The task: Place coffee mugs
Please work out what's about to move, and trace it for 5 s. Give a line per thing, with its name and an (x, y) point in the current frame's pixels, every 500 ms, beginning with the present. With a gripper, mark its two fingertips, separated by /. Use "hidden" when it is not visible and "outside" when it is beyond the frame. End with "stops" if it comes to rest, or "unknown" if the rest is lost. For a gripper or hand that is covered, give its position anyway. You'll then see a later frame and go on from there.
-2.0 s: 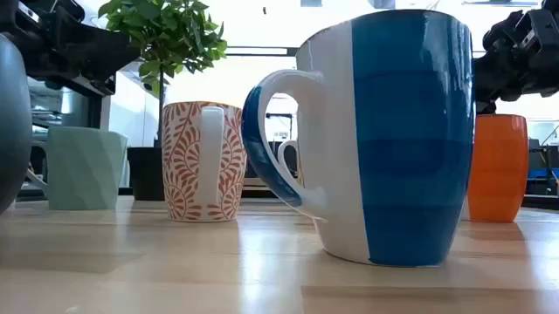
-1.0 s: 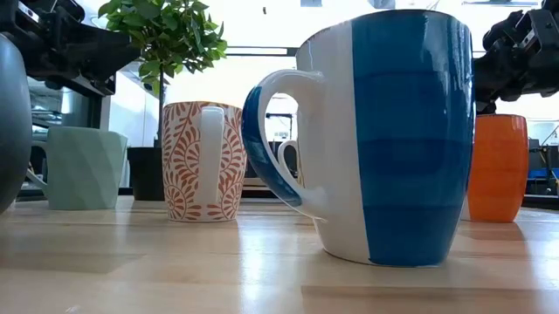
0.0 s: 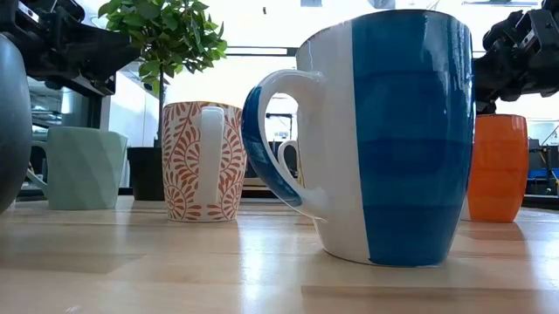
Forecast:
yellow patterned mug: (318, 165) (318, 165) (318, 165) (318, 165) (318, 165) (318, 165) (318, 165) (318, 165) (316, 165) (316, 164) (310, 152)
robot's left gripper: (139, 51)/(131, 42) (139, 51)/(131, 42) (140, 51)/(132, 43) (147, 61)/(143, 54) (147, 61)/(144, 55) (147, 62)/(144, 55) (147, 65)/(144, 59) (147, 74)/(143, 67) stops
robot's right gripper: (434, 93)/(430, 101) (433, 95)/(429, 100) (433, 94)/(429, 101) (429, 78)/(427, 84) (422, 20)/(420, 25) (365, 56)/(365, 59) (336, 126)/(335, 129) (321, 147)/(320, 149) (312, 163)/(312, 164) (310, 179)/(309, 179) (305, 175)/(305, 175)

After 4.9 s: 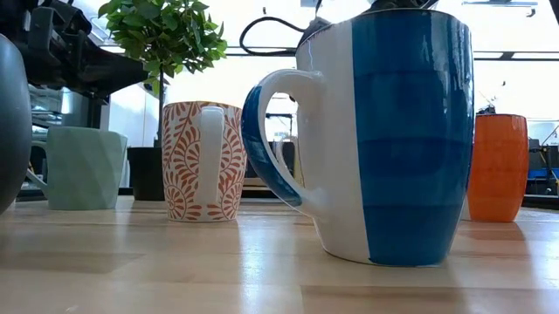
yellow patterned mug: (314, 162) (293, 112) (293, 79) (313, 76) hidden hidden hidden hidden hidden hidden hidden
robot's left gripper: (147, 74)/(144, 68) (147, 74)/(144, 68) (147, 74)/(144, 68) (147, 74)/(144, 68) (147, 74)/(144, 68) (147, 75)/(144, 68) (147, 75)/(144, 68) (147, 74)/(144, 68) (147, 75)/(144, 68) (148, 79)/(144, 72) (149, 86)/(146, 80)
robot's right gripper: (308, 177)/(308, 177) (284, 129)/(284, 129) (308, 103)/(309, 103) (344, 146)/(344, 146) (349, 152)/(349, 152) (358, 155)/(358, 155) (359, 155)/(360, 155) (360, 155)/(361, 154) (358, 155)/(362, 154) (353, 136)/(358, 135) (333, 129)/(338, 130)

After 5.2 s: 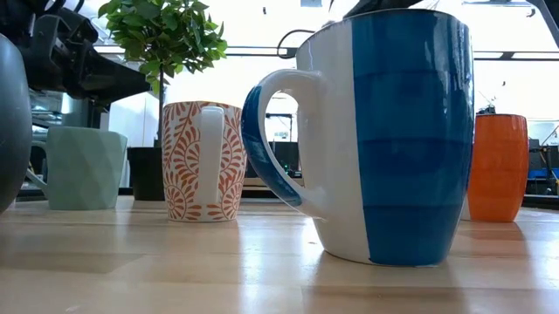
robot's left gripper: (149, 86)/(146, 80) (149, 86)/(146, 80) (149, 86)/(146, 80) (149, 86)/(146, 79) (149, 86)/(146, 80) (149, 86)/(146, 80) (149, 86)/(146, 80) (149, 86)/(146, 79) (149, 86)/(146, 80) (134, 99)/(131, 91) (124, 123)/(124, 120)
robot's right gripper: (332, 129)/(336, 129) (326, 135)/(328, 135) (328, 145)/(330, 144) (335, 146)/(337, 145) (342, 147)/(344, 146) (327, 144)/(329, 144) (344, 112)/(343, 116) (397, 106)/(395, 111) (396, 93)/(394, 98) (394, 100)/(391, 104) (398, 106)/(395, 109)

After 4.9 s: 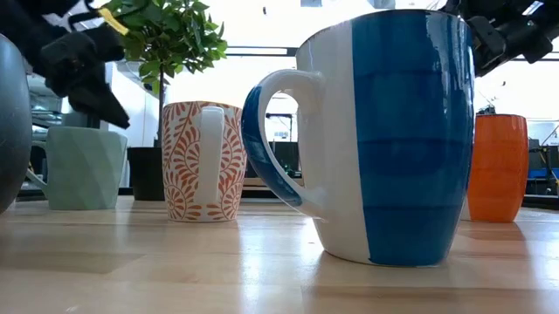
pale green faceted mug: (82, 167) (82, 167) (82, 167) (82, 167) (82, 167) (82, 167) (89, 169) (160, 96) (255, 62) (288, 102) (290, 126)
robot's left gripper: (128, 126)/(128, 121) (105, 129)/(103, 128) (107, 131)/(105, 127) (92, 138)/(87, 133) (97, 159)/(93, 160) (99, 169)/(94, 171) (97, 170)/(96, 170) (170, 105)/(170, 105) (283, 53)/(283, 53) (310, 100)/(310, 100) (308, 125)/(308, 125)
robot's right gripper: (396, 106)/(394, 109) (412, 109)/(409, 112) (420, 106)/(417, 109) stops

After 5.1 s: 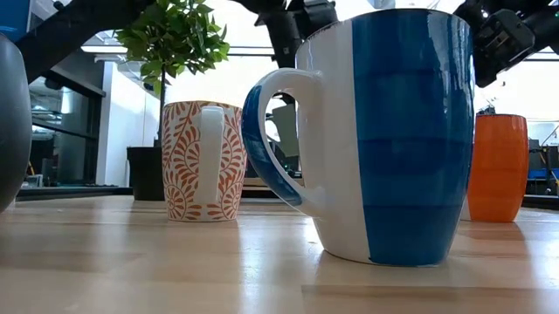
pale green faceted mug: (290, 129) (290, 136) (293, 151) stops
robot's left gripper: (308, 125)/(308, 125) (309, 138)/(310, 138) (310, 146)/(310, 146) (307, 147)/(308, 147) (304, 147)/(309, 147) (303, 121)/(309, 121) (269, 44)/(273, 39) (174, 16)/(171, 12) (71, 98)/(64, 93) (94, 129)/(86, 123) (112, 119)/(106, 113)
robot's right gripper: (419, 104)/(416, 107) (418, 102)/(415, 105) (418, 103)/(415, 106) (418, 102)/(415, 106) (418, 103)/(415, 106) (423, 110)/(420, 113) (423, 109)/(420, 112) (421, 106)/(418, 109) (418, 104)/(415, 108) (403, 95)/(399, 104) (382, 74)/(380, 84)

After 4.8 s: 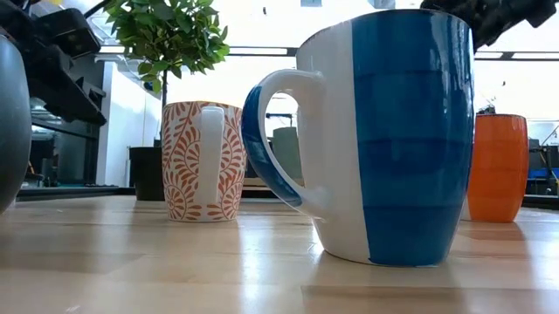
pale green faceted mug: (291, 153) (291, 153) (291, 153) (291, 153) (284, 153) (277, 153) (271, 153) (266, 153) (263, 153) stops
robot's left gripper: (105, 122)/(97, 116) (114, 115)/(109, 109) stops
robot's right gripper: (403, 77)/(398, 91) (341, 92)/(341, 95) (319, 140)/(319, 140) (314, 145)/(315, 144) (304, 139)/(305, 139) (306, 139)/(308, 138) (293, 150)/(295, 149) (292, 141)/(295, 140) (284, 139)/(286, 139) (284, 135)/(287, 134) (282, 133)/(285, 132)

